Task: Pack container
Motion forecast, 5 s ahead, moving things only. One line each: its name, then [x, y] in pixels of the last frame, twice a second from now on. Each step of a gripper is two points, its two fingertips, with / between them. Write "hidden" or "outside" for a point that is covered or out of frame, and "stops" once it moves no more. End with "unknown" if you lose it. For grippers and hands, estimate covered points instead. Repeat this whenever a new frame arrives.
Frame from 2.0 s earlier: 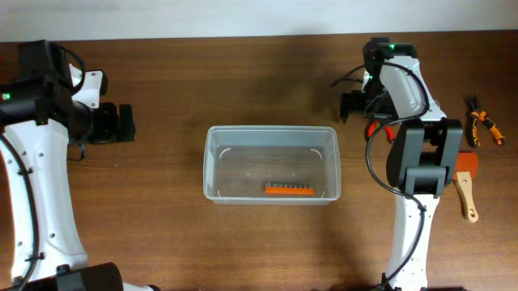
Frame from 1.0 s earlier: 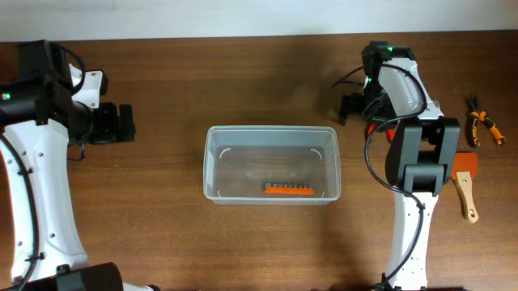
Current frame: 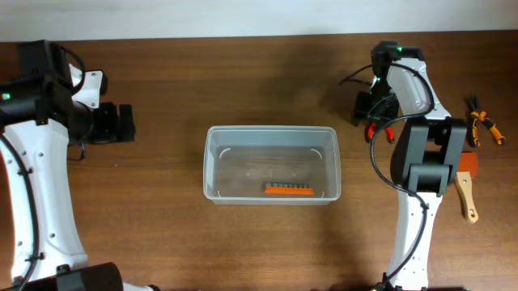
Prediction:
small red-handled cutters: [380, 126] [377, 125] [377, 124] [383, 116] [381, 86] [316, 118] [291, 166] [293, 168] [295, 169] stops
robot's right gripper: [356, 124]/[372, 129] [360, 126]/[367, 128] [363, 129]/[364, 129] [369, 123]/[370, 123] [363, 91]/[364, 91] [301, 122]/[304, 121] [286, 171]/[287, 169] [280, 176]/[283, 173] [290, 173]/[293, 169] [301, 131]/[337, 111] [411, 82]/[460, 81]

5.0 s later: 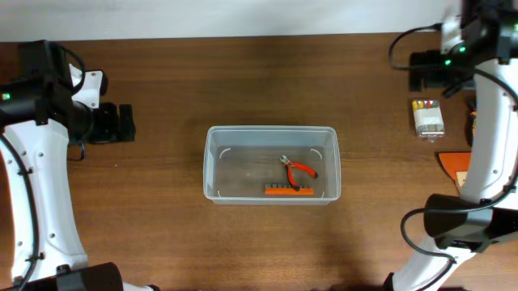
clear pack of coloured screwdrivers: [428, 119] [428, 119] [428, 119] [428, 119] [428, 119] [428, 119] [431, 112] [435, 106] [438, 99] [373, 86] [313, 118]
robot's right gripper: [411, 82]/[460, 81] [438, 86]/[481, 87] [423, 102]/[460, 100] [415, 112]/[451, 110] [410, 118]/[444, 116] [406, 125]/[440, 124] [409, 123]/[437, 122] [412, 124]/[434, 124] [420, 97]/[443, 97] [367, 59]/[395, 49] [309, 119]/[330, 100]

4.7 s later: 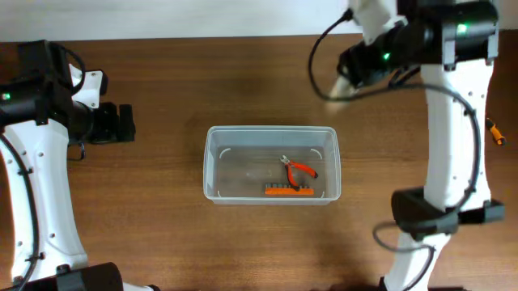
clear pack of coloured screwdrivers: [347, 80] [291, 144] [266, 169] stops
robot's right gripper: [338, 72]/[364, 56] [301, 129]/[320, 108] [350, 109]/[394, 93] [466, 105]/[515, 116] [453, 115]/[490, 127] [457, 122]/[494, 132] [455, 122]/[491, 130] [452, 123]/[486, 132] [447, 126]/[481, 134] [450, 122]/[482, 130] [457, 123]/[474, 129]

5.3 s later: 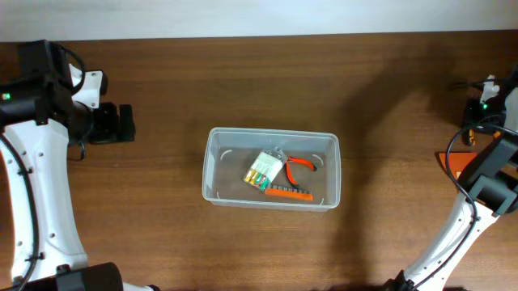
orange and black pliers: [482, 121] [464, 125] [446, 129] [439, 130] [439, 130] [439, 130] [439, 130] [439, 130] [440, 131] [440, 132] [435, 122]
robot's right gripper: [462, 125]/[470, 128] [465, 126]/[469, 128] [468, 79]/[470, 79] [465, 59]/[476, 61] [433, 118]/[449, 120] [424, 134]/[442, 136] [423, 136]/[440, 138] [419, 140]/[436, 142] [421, 141]/[432, 142] [425, 142]/[427, 142] [423, 142]/[425, 142]

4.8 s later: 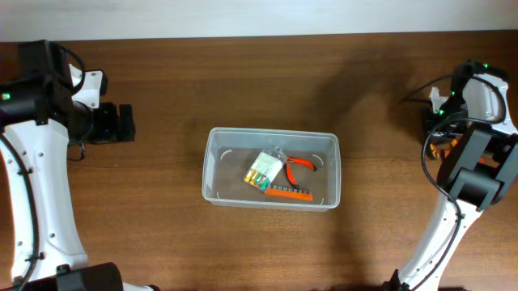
orange and black pliers: [439, 133] [427, 105] [372, 93] [335, 116] [298, 139] [261, 162] [255, 162] [253, 165] stops
robot's right gripper: [425, 143]/[427, 144] [414, 116]/[416, 116] [360, 106]/[362, 105] [289, 132]/[290, 130] [270, 173]/[271, 171] [265, 173]/[266, 171] [259, 174]/[260, 172] [257, 177]/[258, 175] [261, 185]/[262, 183] [265, 191]/[277, 169] [297, 129]/[328, 100]

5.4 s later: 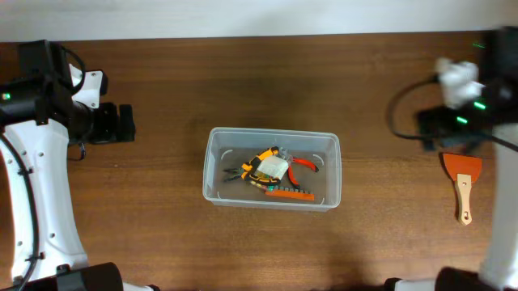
robot's right gripper: [417, 136]/[468, 125] [477, 147]/outside [458, 172]/[500, 177] [455, 185]/[495, 190] [448, 191]/[487, 196] [445, 197]/[482, 203] [443, 197]/[480, 201] [440, 196]/[476, 202] [450, 202]/[487, 211] [449, 202]/[485, 208] [445, 199]/[481, 204]

